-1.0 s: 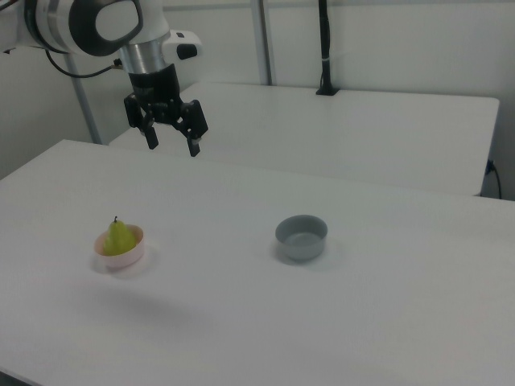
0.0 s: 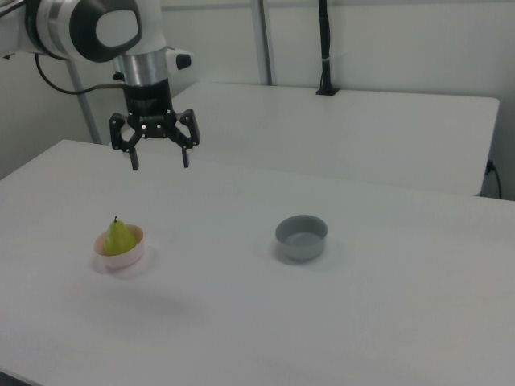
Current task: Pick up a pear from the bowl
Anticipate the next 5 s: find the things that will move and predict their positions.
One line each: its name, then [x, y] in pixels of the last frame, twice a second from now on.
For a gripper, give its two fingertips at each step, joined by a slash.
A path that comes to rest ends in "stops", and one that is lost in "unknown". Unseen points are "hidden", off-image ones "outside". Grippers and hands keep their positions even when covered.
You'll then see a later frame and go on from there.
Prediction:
green pear: [120, 240] [120, 240] [120, 240] [120, 240] [119, 234] [118, 223] [116, 212] [142, 198] [175, 184] [206, 183] [231, 221]
gripper: [186, 166]/[140, 168] [147, 186]/[105, 185] [133, 214]/[97, 213] [132, 228]/[98, 225] [127, 241]/[106, 240] [126, 240]/[107, 238] [122, 216]/[102, 214] [139, 180]/[118, 178] [177, 170]/[154, 170] [215, 182]/[192, 181] [255, 229]/[232, 227]

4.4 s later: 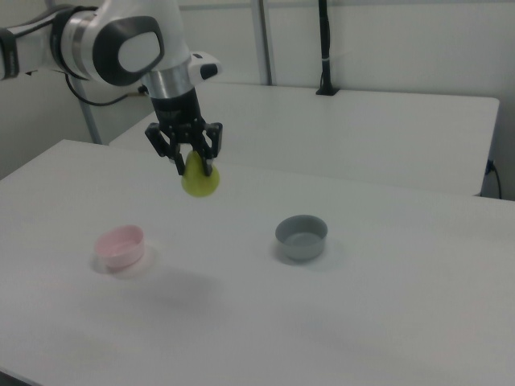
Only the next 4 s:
green pear: [200, 174] [225, 212] [251, 250] [271, 279] stops
gripper: [208, 173]/[184, 173] [247, 221]/[224, 219] [272, 260]/[250, 256] [279, 279]/[257, 276] [291, 273]/[252, 266] [281, 228]/[241, 221] [231, 179]/[194, 168] [195, 161]/[159, 151] [200, 161]/[162, 154]

